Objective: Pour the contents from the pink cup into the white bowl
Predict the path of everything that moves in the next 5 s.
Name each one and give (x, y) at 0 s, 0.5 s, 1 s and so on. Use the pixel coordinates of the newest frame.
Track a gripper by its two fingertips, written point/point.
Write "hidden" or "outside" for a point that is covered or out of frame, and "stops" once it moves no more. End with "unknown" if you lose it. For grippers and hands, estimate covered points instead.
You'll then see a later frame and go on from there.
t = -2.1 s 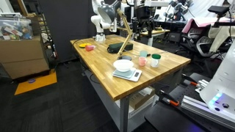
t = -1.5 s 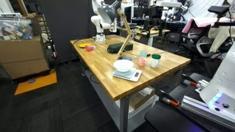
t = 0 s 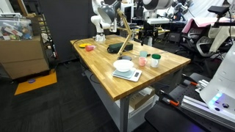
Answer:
pink cup: (143, 62) (143, 62) (143, 62) (143, 62) (143, 62) (143, 62) (143, 62) (143, 61) (142, 61) (142, 60) (140, 58)
gripper: (152, 44)/(142, 45) (152, 49)/(143, 50) (151, 57)/(143, 59) (148, 57)/(140, 59) (148, 58)/(140, 60) (149, 61)/(141, 63) (148, 61)/(141, 64) (148, 63)/(143, 64) (146, 64)/(145, 64) (146, 64)/(145, 64) (144, 59)/(143, 60)

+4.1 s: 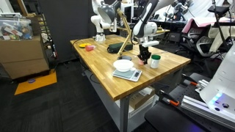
pink cup: (142, 60) (142, 60) (139, 57) (137, 54) (137, 54) (136, 54) (133, 53) (132, 52) stops
gripper: (146, 64)/(145, 64) (146, 63)/(145, 64) (143, 58)/(142, 58) (143, 56)/(142, 57) (143, 56)/(142, 57) (143, 54)/(143, 55) (140, 52)/(140, 53) (140, 52)/(140, 53) (142, 50)/(143, 51) (137, 47)/(138, 48) (137, 45)/(138, 45)

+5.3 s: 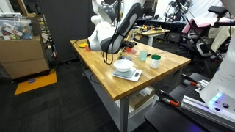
pink cup: (131, 50) (130, 48) (130, 47) (129, 49) (130, 51) (133, 49) (137, 53) (138, 56) (138, 56) (138, 56) (136, 59)
gripper: (134, 44)/(135, 44) (132, 41)/(134, 41) (132, 40)/(133, 40) (132, 42)/(133, 42) (133, 47)/(134, 47) (139, 45)/(139, 45) (145, 52)/(145, 53) (145, 56)/(145, 56) (146, 57)/(146, 57) (144, 57)/(144, 57) (142, 61)/(141, 61)

